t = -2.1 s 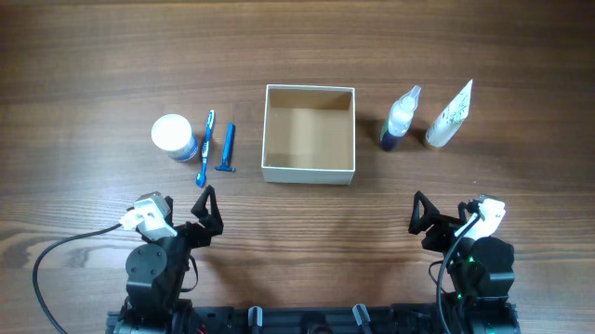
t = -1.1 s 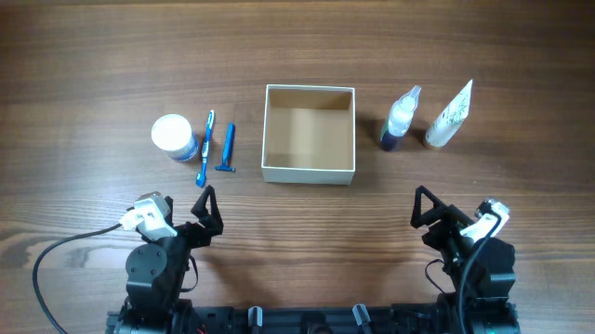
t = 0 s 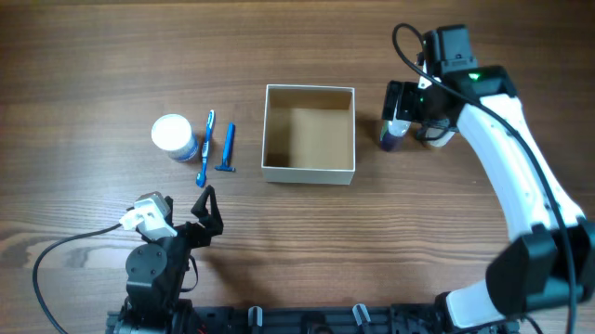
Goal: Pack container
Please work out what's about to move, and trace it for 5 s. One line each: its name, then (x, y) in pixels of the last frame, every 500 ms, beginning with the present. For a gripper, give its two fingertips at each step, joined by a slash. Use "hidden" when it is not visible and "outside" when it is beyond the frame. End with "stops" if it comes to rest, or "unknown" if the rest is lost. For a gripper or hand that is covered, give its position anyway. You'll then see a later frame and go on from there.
pump bottle with dark liquid: (399, 120) (399, 120) (379, 112) (349, 102) (338, 107) (340, 110) (340, 110) (340, 110) hidden hidden hidden
white squeeze tube: (450, 117) (450, 117) (450, 117) (450, 117) (450, 117) (450, 117) (450, 118) (421, 118) (365, 127) (336, 134) (335, 134)
robot's right gripper: (388, 110)/(434, 118) (393, 113)/(423, 119) (395, 118)/(411, 121) (355, 102)/(376, 98) (331, 110)/(350, 108) (430, 75)/(489, 88) (454, 116)/(463, 118) (443, 115)/(445, 115) (353, 126)/(355, 125) (326, 127)/(368, 128) (485, 91)/(531, 128)

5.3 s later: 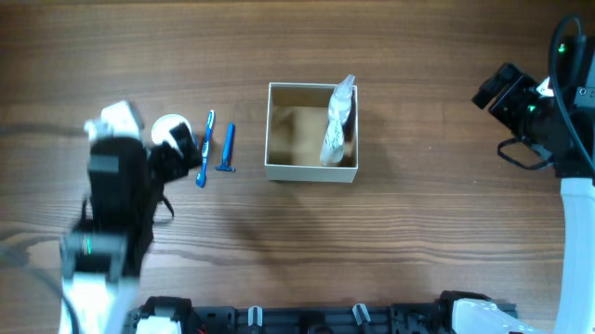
round jar with white lid: (175, 137) (175, 136) (175, 133) (215, 129) (288, 125) (308, 124) stops
blue and white toothbrush: (205, 148) (205, 148) (205, 148) (205, 148) (205, 148) hidden (205, 148) (220, 116) (274, 127) (282, 136) (284, 140)
blue razor: (227, 148) (227, 148) (227, 148) hidden hidden hidden (232, 148) (232, 148) (232, 148) (232, 148) (240, 134)
robot's left gripper: (130, 147)/(183, 129) (145, 132)/(191, 119) (160, 140)/(190, 133) (208, 115)/(246, 114) (283, 119)/(322, 124) (186, 116)/(237, 112) (199, 150)/(219, 149) (215, 135)/(216, 135) (273, 116)/(285, 118) (211, 137)/(229, 136) (230, 152)/(231, 152)

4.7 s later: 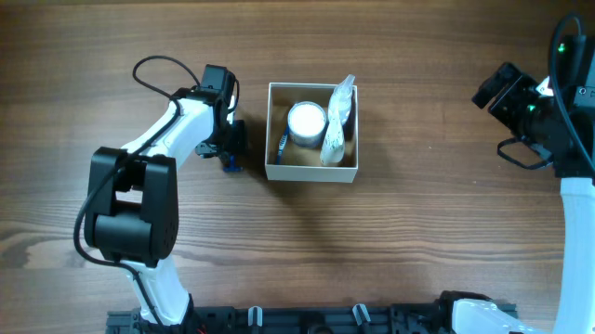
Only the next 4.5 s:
blue razor: (232, 148) (250, 114) (264, 123) (277, 146) stops
robot's left gripper: (219, 151)/(243, 150) (234, 128)/(235, 128) (268, 124)/(287, 127) (202, 119)/(259, 126) (157, 172)/(208, 169) (171, 186)/(215, 184) stops
robot's right gripper: (484, 91)/(529, 127) (484, 91)/(529, 127) (484, 91)/(529, 127) (484, 91)/(529, 127) (484, 91)/(529, 127) (484, 91)/(529, 127) (495, 94)/(542, 131) (425, 189)/(475, 185) (413, 190)/(457, 189) (414, 189)/(458, 189)

